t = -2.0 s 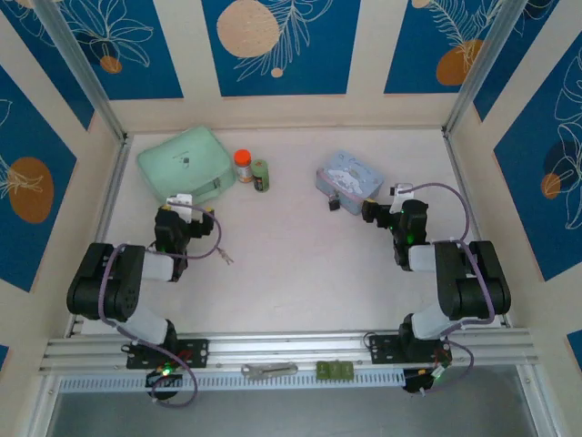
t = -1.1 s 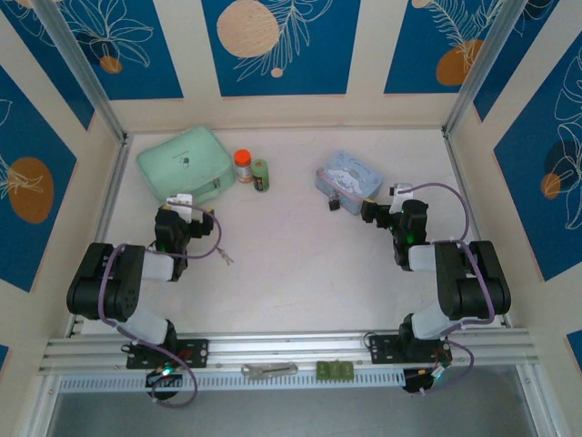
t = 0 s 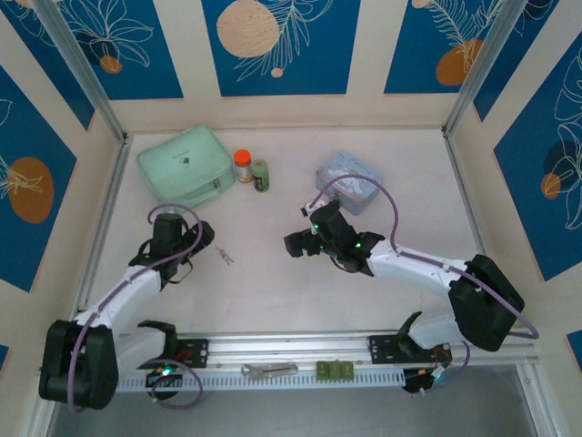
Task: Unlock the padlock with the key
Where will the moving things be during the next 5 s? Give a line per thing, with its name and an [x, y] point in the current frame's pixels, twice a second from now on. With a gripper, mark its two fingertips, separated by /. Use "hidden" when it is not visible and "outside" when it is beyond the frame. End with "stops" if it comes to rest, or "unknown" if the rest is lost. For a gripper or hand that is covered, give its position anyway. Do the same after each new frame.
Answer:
small silver keys on ring: [224, 255] [224, 255] [224, 255] hidden [272, 218] [280, 219] [282, 222] [279, 222] [277, 220] stops
robot's left gripper: [188, 244]/[207, 230] [206, 257]/[226, 248] [218, 246]/[218, 246] [237, 235]/[237, 235] [269, 215]/[269, 215] [278, 215]/[278, 215] [281, 218]/[281, 218] [275, 217]/[275, 217] stops
robot's right gripper: [293, 237]/[321, 226] [300, 236]/[330, 227] [309, 235]/[339, 228] [304, 242]/[330, 234] [292, 231]/[300, 227] [292, 221]/[296, 219] [287, 213]/[290, 212] [285, 217]/[288, 217] [282, 217]/[284, 217] stops

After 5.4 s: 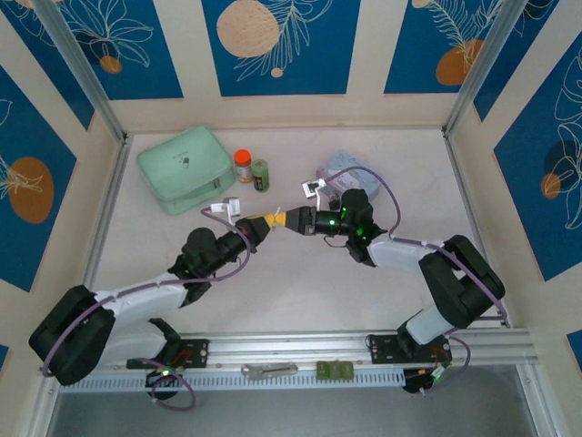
small silver keys on ring: [276, 218] [289, 221] [295, 227] [294, 228] [294, 228] [293, 227] [292, 226] [290, 222] stops
robot's left gripper: [272, 216]/[272, 216] [260, 207]/[272, 210] [281, 209]/[288, 213] [291, 214]/[294, 216] [293, 216]/[294, 217] [289, 212]/[289, 212] [288, 208]/[288, 208] [290, 208]/[290, 208] [278, 209]/[286, 206] [272, 213]/[281, 207] [280, 215]/[287, 209]
robot's right gripper: [276, 218]/[276, 218] [291, 219]/[291, 218] [295, 227]/[295, 227] [295, 228]/[295, 228] [294, 228]/[294, 227] [300, 228]/[302, 224] [295, 222]/[298, 219] [291, 220]/[292, 218] [288, 219]/[288, 219] [293, 220]/[294, 220] [289, 223]/[289, 223]

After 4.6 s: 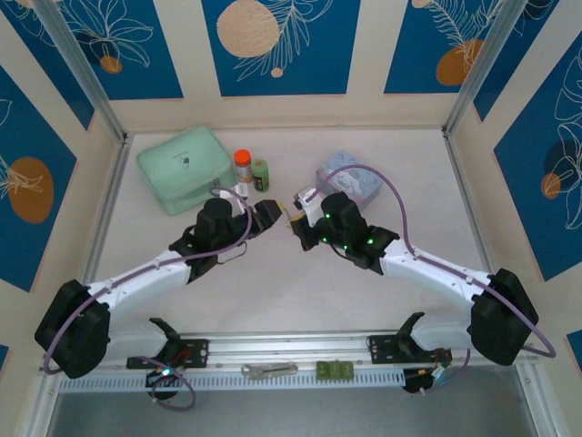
small silver keys on ring: [287, 218] [286, 221] [287, 219] [293, 222] stops
robot's left gripper: [274, 214]/[282, 207] [281, 213]/[286, 209] [283, 211]/[283, 211] [290, 205]/[290, 205] [294, 203]/[294, 203] [294, 204]/[294, 204] [296, 204]/[296, 204] [295, 202]/[297, 203] [283, 205]/[295, 209] [290, 210]/[299, 211] [289, 211]/[293, 210]
robot's right gripper: [293, 221]/[294, 220] [288, 223]/[289, 222] [285, 224]/[290, 219] [304, 210]/[308, 207] [298, 212]/[299, 209] [296, 214]/[296, 212] [292, 223]/[291, 220] [290, 221]/[290, 220] [294, 223]/[295, 222] [293, 224]/[294, 222] [292, 219]/[293, 218]

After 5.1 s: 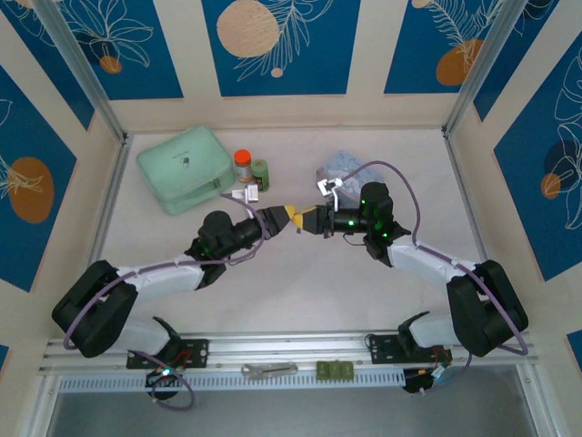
small silver keys on ring: [296, 222] [296, 221] [287, 223] [263, 239] [254, 249] [254, 248] [254, 244] [257, 241] [269, 232] [279, 224] [278, 226]
light blue tin box: [349, 182] [349, 182] [349, 182] [349, 182] [349, 182] [348, 183] [343, 191] [331, 211] [329, 215] [324, 219] [299, 222]
small black padlock: [334, 203] [334, 203] hidden [334, 203] [334, 203] [334, 203] [332, 210] [327, 233] [327, 238] [324, 243] [304, 247]
robot's left gripper: [291, 210]/[294, 209] [294, 208]/[294, 208] [279, 209]/[279, 209] [254, 235]/[254, 235] [248, 243]/[248, 243] [248, 237]/[248, 237] [248, 234]/[248, 234] [249, 235]/[249, 235] [263, 223]/[263, 223] [278, 213]/[278, 213] [275, 217]/[275, 217]
robot's right gripper: [292, 218]/[293, 217] [293, 217]/[294, 216] [303, 206]/[317, 203] [377, 169]/[404, 185] [382, 170]/[408, 186] [353, 153]/[380, 157] [319, 165]/[339, 160] [293, 198]/[310, 189] [306, 189]/[333, 180] [341, 208]/[367, 209] [302, 213]/[321, 210]

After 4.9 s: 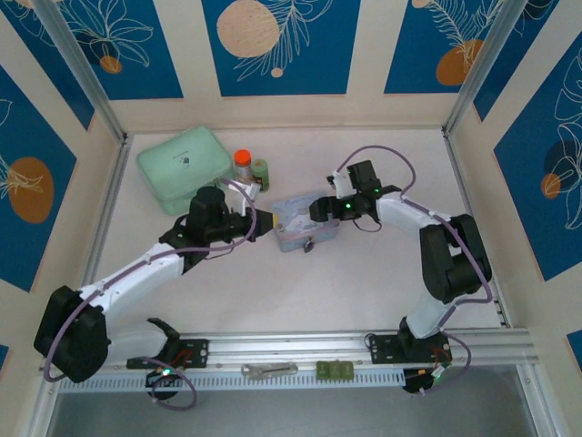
small silver keys on ring: [279, 226] [276, 227] [285, 220] [287, 220] [287, 218] [293, 218] [347, 209] [346, 214] [344, 219] [341, 220] [337, 224]
light blue tin box: [305, 221] [278, 228] [278, 228] [278, 228] [278, 228] [278, 228] [278, 228] [276, 222] [274, 216] stops
small black padlock: [308, 246] [286, 249] [286, 249] [286, 249] [286, 249] [286, 249] hidden hidden hidden hidden hidden
robot's left gripper: [277, 217]/[277, 217] [273, 218]/[273, 218] [282, 211]/[282, 211] [285, 212]/[285, 212] [285, 208]/[285, 208] [274, 206]/[285, 208] [275, 241]/[299, 242] [280, 257]/[306, 255] [269, 243]/[294, 240] [273, 242]/[293, 240] [282, 238]/[287, 237]
robot's right gripper: [313, 215]/[333, 212] [290, 203]/[310, 199] [300, 218]/[309, 212] [288, 222]/[292, 218] [287, 221]/[288, 220] [293, 216]/[293, 216] [349, 208]/[349, 208] [364, 214]/[364, 214] [351, 218]/[351, 218] [344, 218]/[344, 218] [342, 218]/[342, 218]

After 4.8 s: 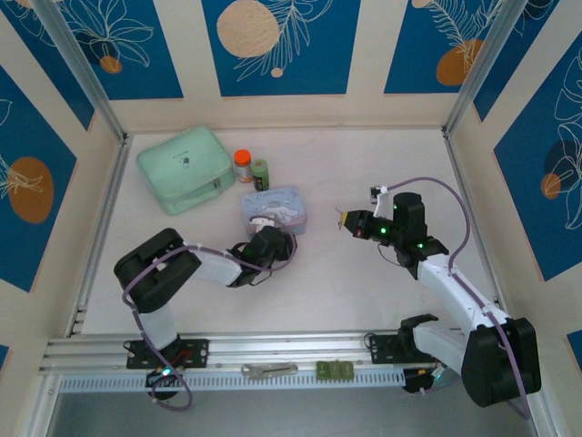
small silver keys on ring: [340, 218] [333, 232] [321, 243] [310, 246] [306, 244] [305, 241] [304, 239] [303, 237] stops
light blue tin box: [274, 212] [279, 212] [283, 210] [286, 206] [287, 204] [287, 203] [286, 202] [285, 200] stops
robot's left gripper: [277, 240]/[291, 238] [288, 239]/[290, 239] [293, 234]/[294, 233] [299, 223]/[299, 222] [298, 224]/[299, 223] [299, 226]/[299, 224] [297, 221]/[297, 220] [297, 220]/[298, 219] stops
robot's right gripper: [344, 217]/[344, 217] [337, 226]/[337, 226] [325, 239]/[325, 239] [311, 246]/[311, 247] [309, 243]/[310, 243] [309, 239]/[309, 239] [304, 236]/[304, 236] [304, 235]/[304, 235] stops

